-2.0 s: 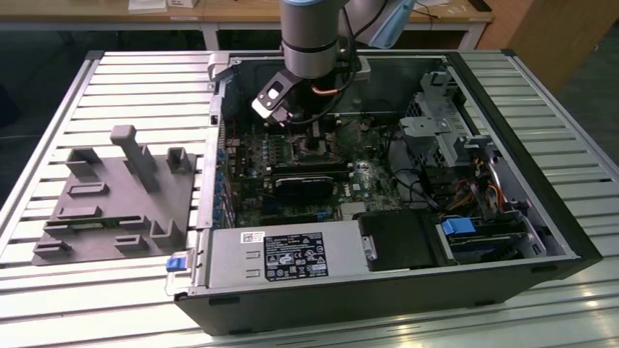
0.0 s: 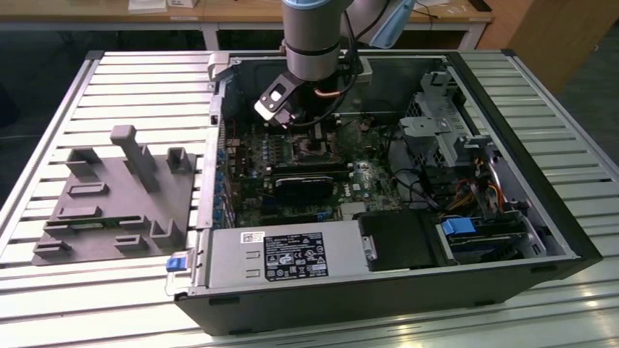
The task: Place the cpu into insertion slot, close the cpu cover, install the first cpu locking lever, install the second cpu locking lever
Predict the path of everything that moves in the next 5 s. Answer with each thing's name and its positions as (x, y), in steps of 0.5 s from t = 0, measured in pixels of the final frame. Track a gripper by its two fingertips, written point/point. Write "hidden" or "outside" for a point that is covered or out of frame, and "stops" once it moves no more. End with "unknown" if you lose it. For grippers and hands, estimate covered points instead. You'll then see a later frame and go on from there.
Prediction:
gripper: (316, 148)/(316, 148) (316, 147)/(316, 147) (316, 144)/(316, 144) (317, 139)/(317, 139) (317, 133)/(317, 133) (318, 129)/(318, 129) stops

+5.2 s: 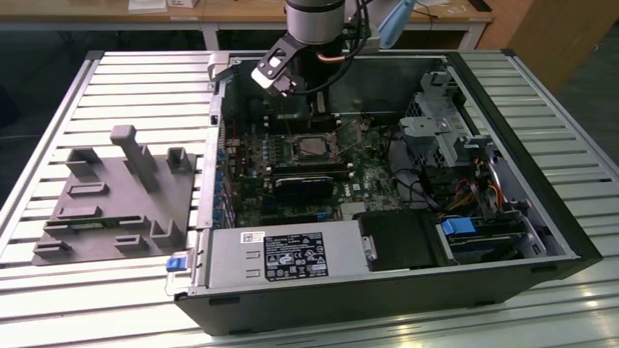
gripper: (318, 127)/(318, 127) (318, 127)/(318, 127) (321, 127)/(321, 127) (326, 127)/(326, 127) (332, 127)/(332, 127) (338, 126)/(338, 126) (346, 126)/(346, 126) (354, 126)/(354, 126) (362, 126)/(362, 125) (370, 125)/(370, 125) (374, 126)/(374, 126)

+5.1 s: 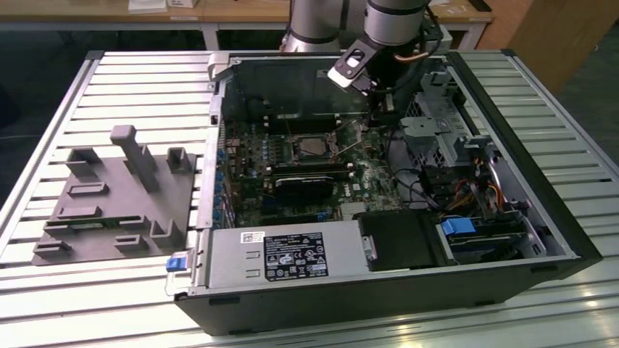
gripper: (374, 126)/(374, 126) (374, 128)/(374, 128) (373, 131)/(372, 130) (371, 133)/(371, 133) (370, 134)/(370, 134) (370, 134)/(370, 134) (369, 134)/(369, 134) (365, 134)/(365, 134) (361, 135)/(361, 134) (357, 135)/(357, 135) (355, 135)/(355, 135)

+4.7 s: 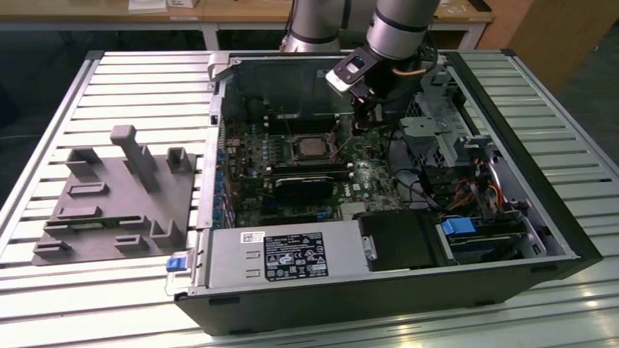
metal CPU locking lever: (343, 145) (343, 145) (339, 144) (335, 143) (332, 144) (330, 145) (329, 145) stops
gripper: (356, 135)/(356, 135) (355, 135)/(355, 135) (354, 135)/(354, 135) (345, 135)/(345, 135) (342, 135)/(342, 135) (338, 135)/(338, 135) (337, 136)/(336, 135) (337, 136)/(337, 136) (336, 137)/(336, 137) (329, 138)/(329, 138) (323, 139)/(323, 139)

